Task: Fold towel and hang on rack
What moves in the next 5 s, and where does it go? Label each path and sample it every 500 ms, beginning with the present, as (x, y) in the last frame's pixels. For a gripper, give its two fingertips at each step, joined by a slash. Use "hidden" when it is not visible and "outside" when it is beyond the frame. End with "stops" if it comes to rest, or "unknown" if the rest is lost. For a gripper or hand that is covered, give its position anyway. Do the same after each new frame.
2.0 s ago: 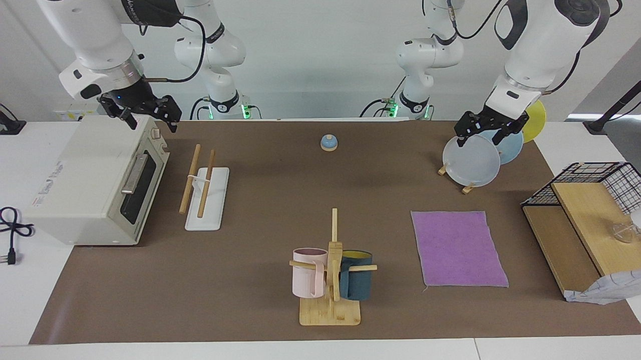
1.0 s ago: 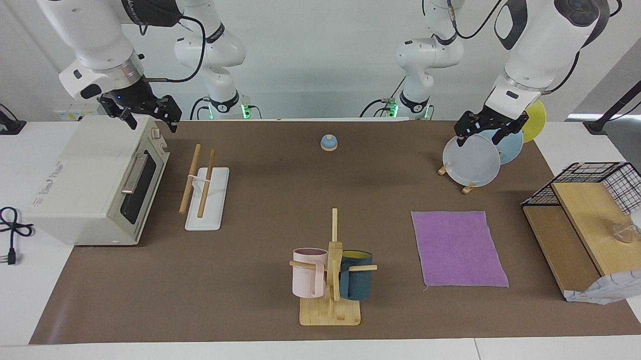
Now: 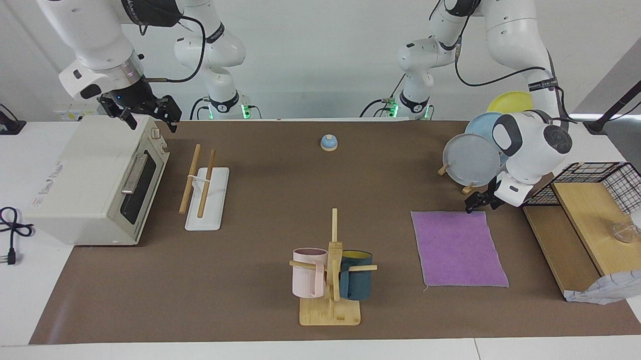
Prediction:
purple and grey towel: (459, 248) (459, 248) (459, 248) (459, 248) (459, 248) (457, 248) (453, 247) (441, 244) (429, 241) stops
robot's left gripper: (470, 211)/(493, 207) (469, 216)/(489, 212) (470, 218)/(486, 214) (472, 219)/(483, 216) (475, 219)/(485, 217) (480, 218)/(480, 218) (481, 218)/(482, 218) (413, 206)/(414, 206) (404, 209)/(412, 211) (410, 207)/(438, 210) (428, 211)/(453, 213)

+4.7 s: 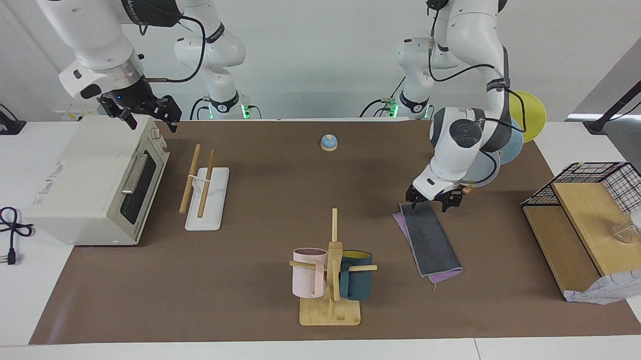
purple and grey towel: (429, 241) (429, 241) (429, 241) (429, 241) (429, 241) (429, 241) (429, 241) (429, 241) (431, 240) (429, 231) (406, 197)
robot's left gripper: (421, 209)/(449, 211) (424, 214)/(447, 216) (421, 216)/(444, 218) (421, 218)/(441, 219) (421, 218)/(440, 219) (420, 218)/(436, 219) (420, 218)/(434, 219) (426, 218)/(427, 218) (428, 219)/(428, 219) (430, 209)/(430, 208) (412, 192)/(412, 191)
robot's right gripper: (136, 126)/(173, 129) (136, 126)/(173, 129) (136, 126)/(173, 129) (136, 126)/(173, 129) (135, 126)/(172, 130) (137, 126)/(174, 129) (139, 125)/(175, 128) (146, 123)/(181, 126) (162, 121)/(195, 123) (183, 118)/(212, 122) (217, 121)/(234, 131)

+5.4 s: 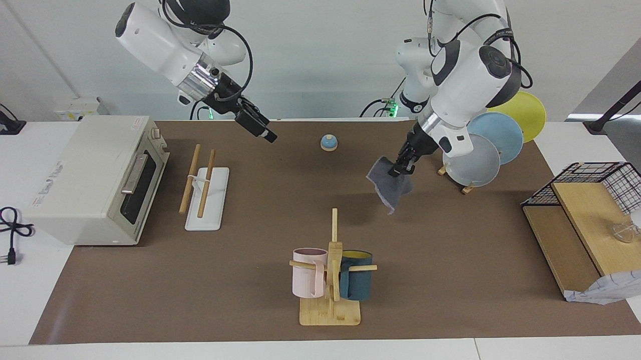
purple and grey towel: (389, 183) (368, 167) (338, 154) (339, 155) (335, 153) (334, 155) (322, 164) (233, 179) (199, 176) (193, 173) (192, 171)
robot's left gripper: (393, 174)/(393, 173) (362, 151)/(362, 150) (342, 141)/(342, 140) (337, 140)/(337, 139) (336, 139)/(336, 138) (336, 140)/(335, 138) (342, 148)/(335, 126) (371, 163)/(369, 141) (418, 170)/(425, 154) (443, 169)/(464, 159) (456, 151)/(486, 146)
robot's right gripper: (269, 125)/(275, 140) (308, 125)/(307, 142) (323, 137)/(324, 155) (330, 143)/(332, 159) (335, 153)/(336, 155) (336, 154)/(336, 154) (313, 156)/(314, 156) (233, 169)/(234, 169) (177, 171)/(178, 171) (168, 169)/(169, 169) (166, 167)/(166, 168)

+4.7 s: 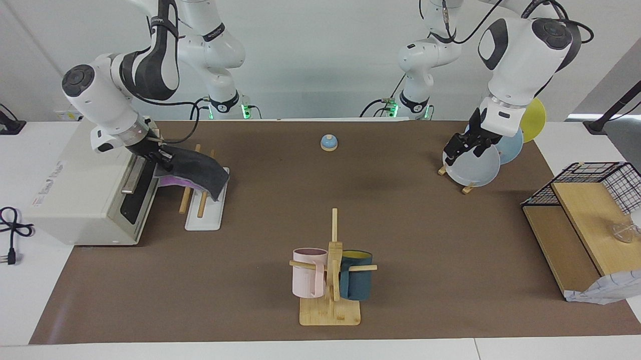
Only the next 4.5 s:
robot's left gripper: (451, 163)/(477, 155) (467, 141)/(498, 137) (465, 131)/(498, 129) (458, 133)/(492, 132) stops
robot's right gripper: (169, 168)/(169, 169) (162, 167)/(163, 167) (145, 165)/(168, 167) (128, 141)/(163, 143) (129, 138)/(166, 139) (122, 140)/(160, 141) (123, 140)/(161, 141) (132, 139)/(170, 139) stops

